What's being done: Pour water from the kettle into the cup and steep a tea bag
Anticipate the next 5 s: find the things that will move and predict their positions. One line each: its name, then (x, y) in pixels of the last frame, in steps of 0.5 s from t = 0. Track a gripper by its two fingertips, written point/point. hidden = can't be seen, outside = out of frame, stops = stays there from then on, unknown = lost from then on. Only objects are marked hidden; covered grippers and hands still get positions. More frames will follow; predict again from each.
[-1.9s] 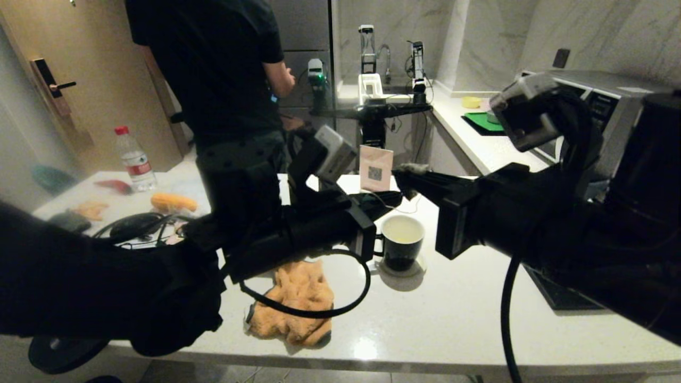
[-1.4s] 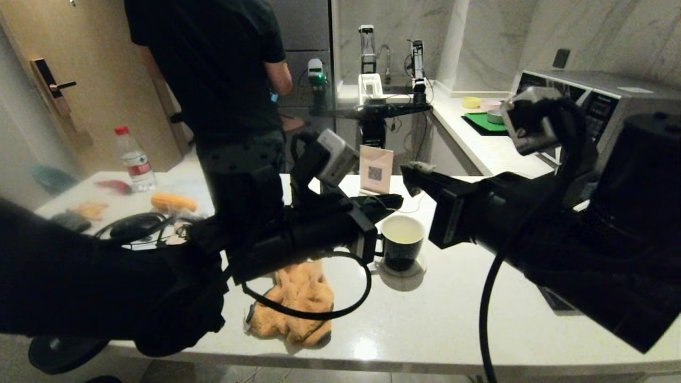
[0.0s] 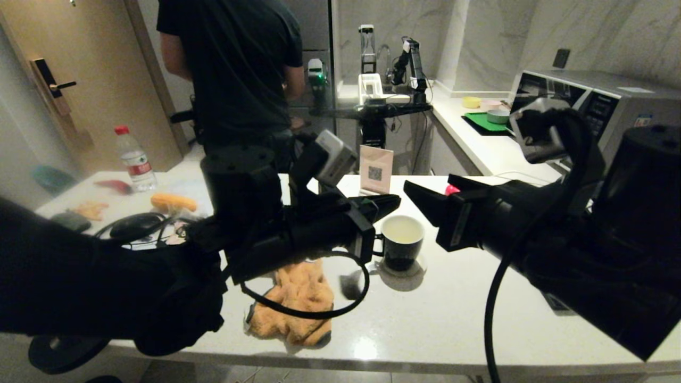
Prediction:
tea bag: (350, 285) (332, 279) (366, 280) (362, 272) (389, 259) (370, 286) (368, 288) (381, 280) (374, 296) (378, 300) (396, 278)
robot's left gripper: (397, 197)/(398, 198) (396, 197)/(397, 198) (396, 197)/(397, 198) (395, 198)/(397, 198) (396, 197)/(397, 198) (398, 198)/(399, 199) (397, 207)/(399, 208) (403, 210)/(404, 211) (406, 213)/(408, 214) stops
robot's right gripper: (399, 181)/(445, 176) (405, 169)/(466, 164) (482, 137)/(551, 133) (544, 126)/(586, 124) (596, 116)/(598, 116) (660, 137)/(662, 137) outside outside outside outside outside

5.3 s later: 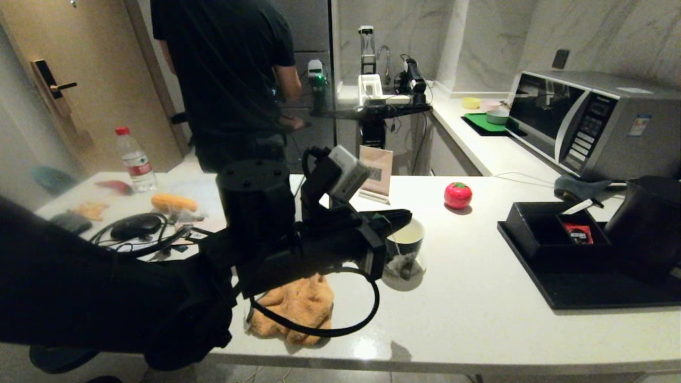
tea bag: (403, 267) (401, 269) (392, 277) (387, 281) (365, 290) (361, 285) (367, 271) (373, 255) (390, 243) (402, 223) (411, 224)
robot's left gripper: (407, 212)/(409, 213) (407, 211)/(409, 212) (407, 212)/(409, 213) (406, 210)/(407, 212) (402, 199)/(403, 199) (400, 190)/(401, 191) (395, 179)/(396, 180) (400, 166)/(401, 167) (407, 169)/(409, 169) (414, 169)/(415, 169) (420, 173)/(421, 173)

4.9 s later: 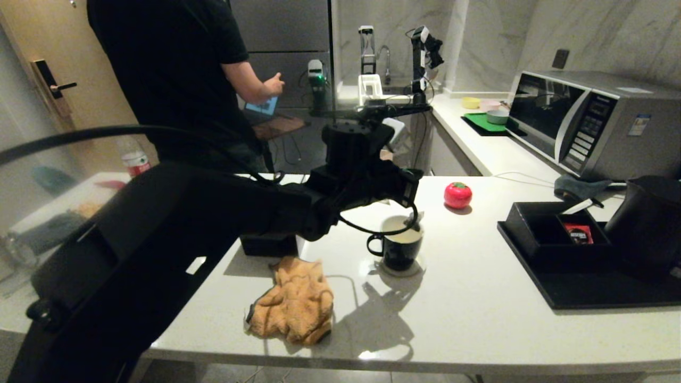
tea bag: (412, 222) (409, 228) (406, 234) (405, 237) (409, 231) (412, 227) (411, 227) (411, 227) (410, 230) (408, 236) (408, 237)
robot's left gripper: (419, 171)/(420, 171) (421, 180)/(422, 181) (423, 191)/(424, 192) (426, 202)/(427, 203) (428, 195)/(429, 195) (433, 166)/(434, 167) (434, 163)/(435, 164) (432, 172)/(433, 173) (431, 175)/(432, 176) (430, 188)/(430, 188) (431, 186)/(432, 186)

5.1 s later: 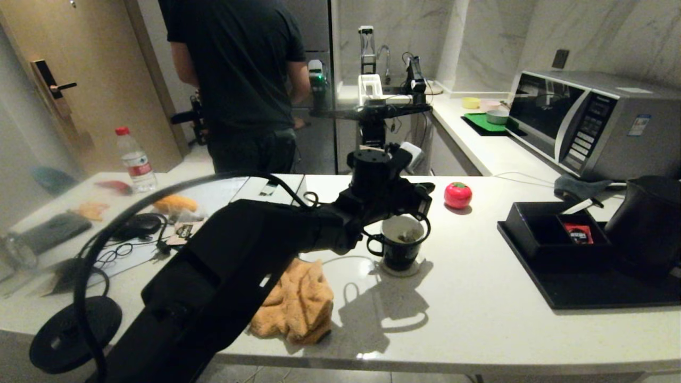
tea bag: (409, 236) (418, 218) (413, 211) (415, 220) (406, 233) (403, 238) (400, 229) (398, 219) (396, 216) (393, 217) (381, 194)
robot's left gripper: (432, 183)/(433, 184) (432, 160)/(433, 161) (431, 152)/(432, 153) (426, 165)/(427, 165) (421, 176)/(422, 177) (415, 195)/(416, 196) (414, 183)/(415, 183) (411, 161)/(413, 161) (411, 159)/(412, 160) (405, 157)/(407, 158) (390, 126)/(391, 126)

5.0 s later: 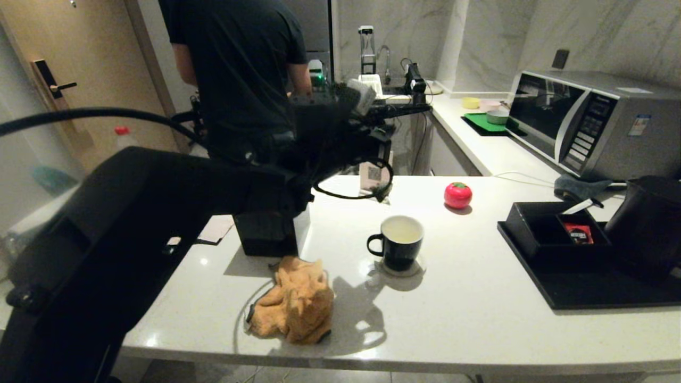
tea bag: (381, 194) (355, 167) (316, 137) (289, 127) (275, 141) (265, 159) (266, 172) (267, 186) (266, 184) (264, 179) (258, 176)
robot's left gripper: (390, 126)/(391, 126) (363, 96)/(364, 96) (316, 64)/(317, 65) (280, 52)/(281, 53) (249, 68)/(250, 69) (249, 98)/(250, 99) (252, 123)/(253, 123) (255, 133)/(256, 134) (250, 133)/(251, 134) (240, 127)/(241, 128) (239, 120)/(240, 120)

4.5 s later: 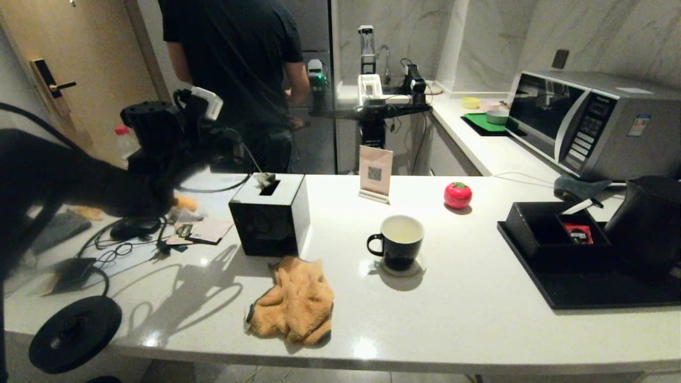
tea bag: (264, 179) (257, 176) (251, 173) (255, 176) (261, 180) (260, 180) (264, 178) (270, 177) (271, 179) (269, 187) hidden
robot's left gripper: (240, 126)/(241, 126) (239, 119)/(240, 120) (240, 115)/(241, 115) (249, 112)/(250, 112) (258, 126)/(259, 127) (263, 133)/(264, 133) (264, 121)/(265, 122) (266, 117)/(267, 118) (266, 118)/(267, 118) (266, 130)/(267, 130) (264, 137)/(265, 137)

